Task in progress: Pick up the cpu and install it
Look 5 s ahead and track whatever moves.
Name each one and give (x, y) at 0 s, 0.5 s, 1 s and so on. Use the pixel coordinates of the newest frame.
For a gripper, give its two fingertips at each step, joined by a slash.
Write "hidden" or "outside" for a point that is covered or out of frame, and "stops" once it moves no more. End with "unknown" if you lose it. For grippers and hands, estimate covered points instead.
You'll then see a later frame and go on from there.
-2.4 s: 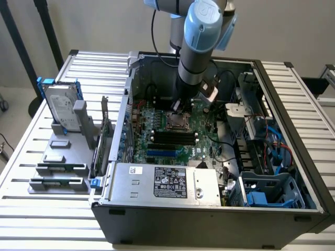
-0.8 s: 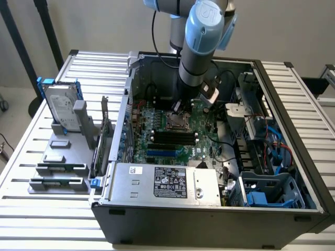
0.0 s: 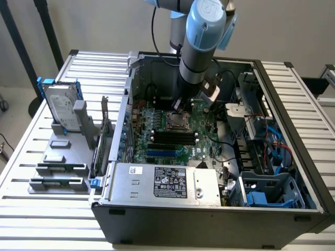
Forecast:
robot gripper: (177, 111)/(180, 113) (175, 113)/(177, 114) (172, 114)/(175, 116) (170, 116)/(173, 117) (168, 117)/(171, 119) (168, 119)/(171, 120) (168, 121)/(171, 122) (163, 120)/(166, 122) (161, 122)/(164, 123) (161, 124)/(163, 126) (160, 127)/(162, 129)

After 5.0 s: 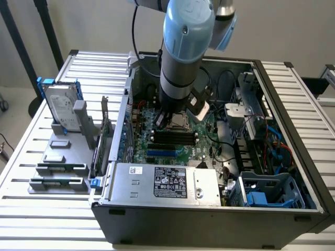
robot gripper: (160, 127)/(162, 129) (158, 128)/(161, 130) (157, 129)/(160, 131) (156, 130)/(159, 132) (156, 131)/(159, 133) (155, 132)/(158, 134) stops

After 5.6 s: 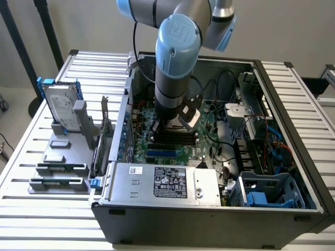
robot gripper: (156, 133)/(159, 135) (156, 130)/(158, 132) (155, 126)/(158, 128) (155, 122)/(158, 123) (155, 119)/(158, 121) (156, 118)/(158, 120) (156, 117)/(159, 118) (157, 115)/(159, 116) stops

